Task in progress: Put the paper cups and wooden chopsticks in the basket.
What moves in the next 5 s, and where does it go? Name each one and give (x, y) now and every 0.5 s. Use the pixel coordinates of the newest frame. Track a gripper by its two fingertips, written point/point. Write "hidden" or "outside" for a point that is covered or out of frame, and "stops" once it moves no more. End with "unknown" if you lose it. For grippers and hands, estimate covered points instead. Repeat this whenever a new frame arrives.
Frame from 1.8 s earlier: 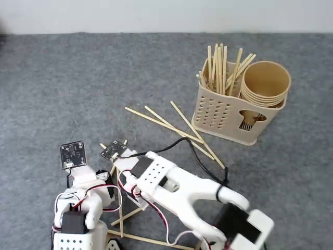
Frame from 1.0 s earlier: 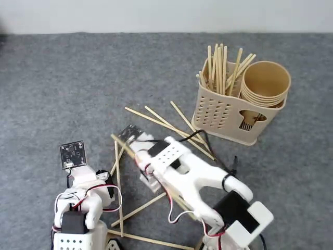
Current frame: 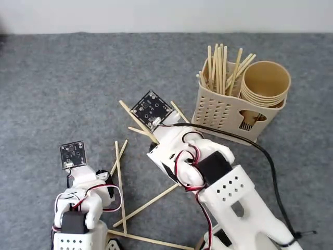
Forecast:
wooden chopstick: (163, 149) (176, 154) (162, 201) (154, 211) stops
wooden chopstick: (168, 148) (175, 158) (170, 160) hidden hidden (170, 155) (170, 155) (170, 155) (170, 155) (170, 155) hidden
wooden chopstick: (174, 144) (184, 182) (184, 184) (184, 184) hidden (180, 180) (179, 186) (175, 186) (174, 185) (173, 172) (171, 171)
right gripper: (153, 145)/(164, 137) (168, 164)/(183, 151) (172, 173)/(186, 160) (158, 181)/(172, 167) (159, 171)/(174, 157) (160, 171)/(175, 156) (158, 176)/(172, 161) (153, 179)/(166, 165) (151, 177)/(166, 161) (160, 166)/(171, 154) (160, 166)/(169, 156)

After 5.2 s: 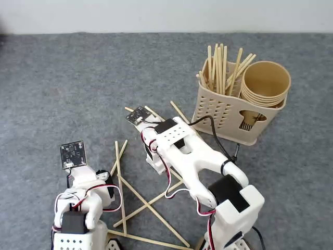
wooden chopstick: hidden (163, 168) (159, 147) (162, 94) (217, 39) (227, 30) (226, 39) (222, 55) hidden hidden (217, 79)
wooden chopstick: (171, 170) (164, 170) (160, 149) (163, 95) (219, 40) (228, 31) (227, 40) (223, 56) hidden hidden (220, 81)
right gripper: (161, 166)/(169, 157) (159, 168)/(163, 164) (158, 149)/(162, 145) (154, 91)/(162, 87) (203, 7)/(213, 5) (219, 2)/(229, 2) (221, 19)/(230, 18) (209, 46)/(222, 43) (191, 64)/(214, 55) (173, 85)/(202, 73) (159, 116)/(179, 106)

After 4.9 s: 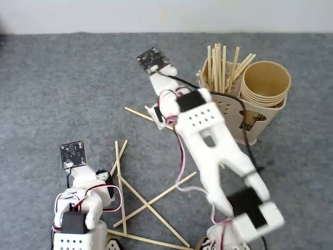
wooden chopstick: (164, 125) (164, 125) (165, 125) (166, 125) (164, 119) (165, 94) (207, 73) (215, 62) (224, 51) (230, 44) (222, 61)
wooden chopstick: (180, 133) (180, 133) (178, 133) (177, 133) (175, 129) (177, 106) (213, 86) (219, 75) (226, 64) (230, 57) (222, 72)
right gripper: (159, 114)/(180, 103) (161, 127)/(178, 116) (162, 126)/(174, 118) (163, 126)/(171, 120) (162, 121)/(167, 117) (164, 96)/(170, 92) (194, 59)/(204, 55) (205, 45)/(215, 43) (217, 32)/(226, 31) (225, 26)/(234, 25) (216, 49)/(230, 45)

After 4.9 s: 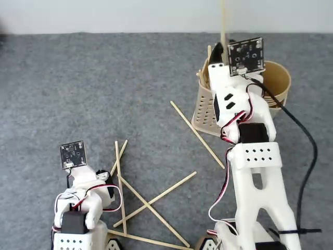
wooden chopstick: (225, 55) (212, 85) stops
wooden chopstick: (225, 67) (210, 91) hidden (210, 91) stops
wooden chopstick: (198, 135) (198, 135) (198, 135) (198, 135) (197, 134) (188, 144) (177, 139) (181, 101) (217, 57) (220, 59) (219, 73)
right gripper: (220, 42)/(230, 40) (201, 74)/(229, 67) (198, 131)/(221, 124) (200, 150)/(217, 141) (201, 151)/(214, 143) (196, 158)/(204, 153) (189, 154)/(194, 151) (190, 119)/(197, 115) (214, 62)/(222, 60) (219, 66)/(228, 65) (223, 84)/(243, 85)

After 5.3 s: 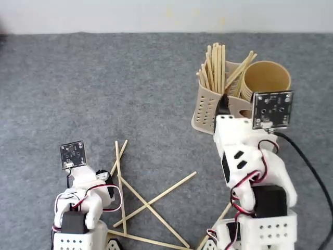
wooden chopstick: (121, 187) (121, 187) (121, 187) (121, 187) (121, 187) (121, 187) (120, 183) (115, 159) (111, 135) (118, 101) (144, 48)
wooden chopstick: (108, 181) (108, 181) (108, 181) (108, 181) (108, 181) (108, 181) (108, 176) (109, 150) (109, 124) (119, 88) (142, 34)
left gripper: (97, 173)/(101, 172) (94, 162)/(98, 161) (91, 151)/(95, 150) (91, 149)/(98, 149) (93, 154)/(105, 156) (99, 160)/(119, 162) (104, 159)/(131, 162) (105, 134)/(123, 136) (106, 109)/(116, 110) (115, 74)/(119, 74) (133, 18)/(140, 16)
right gripper: (225, 94)/(252, 97) (217, 117)/(237, 118) (209, 139)/(221, 139) (209, 147)/(216, 146) (213, 143)/(219, 143) (213, 142)/(219, 142) (213, 141)/(219, 141) (215, 141)/(220, 141) (216, 141)/(221, 141) (222, 139)/(227, 140) (231, 136)/(236, 136)

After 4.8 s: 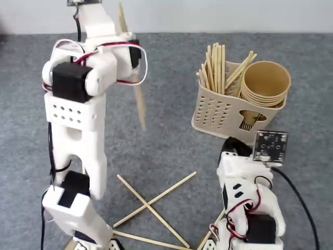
wooden chopstick: (153, 211) (153, 211) (153, 211) (153, 211) (153, 211) (153, 211) (153, 211) (153, 211) (153, 211) (153, 211) (158, 206)
wooden chopstick: (133, 70) (167, 30) (196, 31) (204, 57) (211, 83) stops
wooden chopstick: (132, 58) (164, 17) (194, 22) (203, 51) (213, 80) stops
left gripper: (126, 44)/(132, 43) (153, 3)/(160, 2) (174, 5)/(186, 3) (166, 17)/(191, 11) (159, 29)/(196, 18) (130, 44)/(155, 40) (130, 115)/(146, 118) (140, 174)/(150, 181) (146, 204)/(157, 216) (142, 206)/(152, 220) (145, 203)/(148, 207)
right gripper: (229, 137)/(234, 137) (233, 135)/(237, 135) (233, 134)/(237, 134) (233, 134)/(237, 134) (233, 134)/(237, 134) (233, 134)/(237, 134) (233, 134)/(237, 134) (242, 132)/(247, 132) (250, 132)/(255, 132) stops

